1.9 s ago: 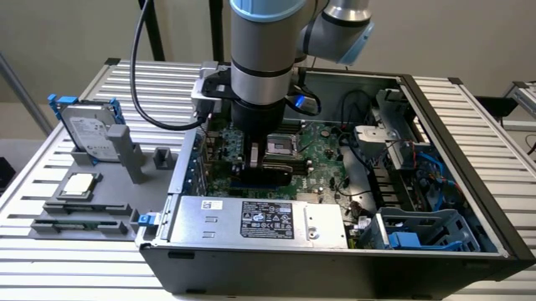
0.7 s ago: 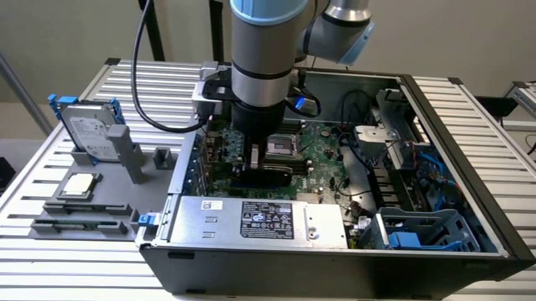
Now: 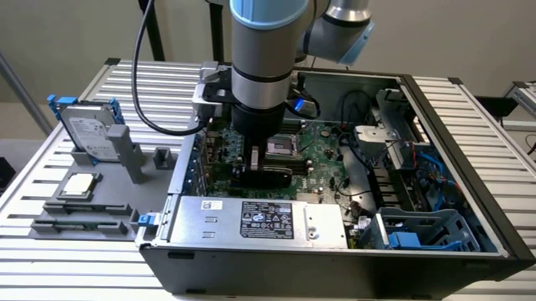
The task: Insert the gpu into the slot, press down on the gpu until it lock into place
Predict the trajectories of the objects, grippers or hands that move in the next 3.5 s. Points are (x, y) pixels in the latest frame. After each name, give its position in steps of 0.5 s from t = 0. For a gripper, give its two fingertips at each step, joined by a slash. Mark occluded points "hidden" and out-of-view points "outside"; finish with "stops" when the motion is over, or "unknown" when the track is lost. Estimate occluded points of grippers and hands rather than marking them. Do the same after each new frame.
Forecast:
gripper: (257, 166)/(257, 173) (257, 165)/(257, 172) (256, 157)/(256, 170) (256, 149)/(256, 162) (256, 145)/(256, 152) (256, 148)/(256, 148) stops

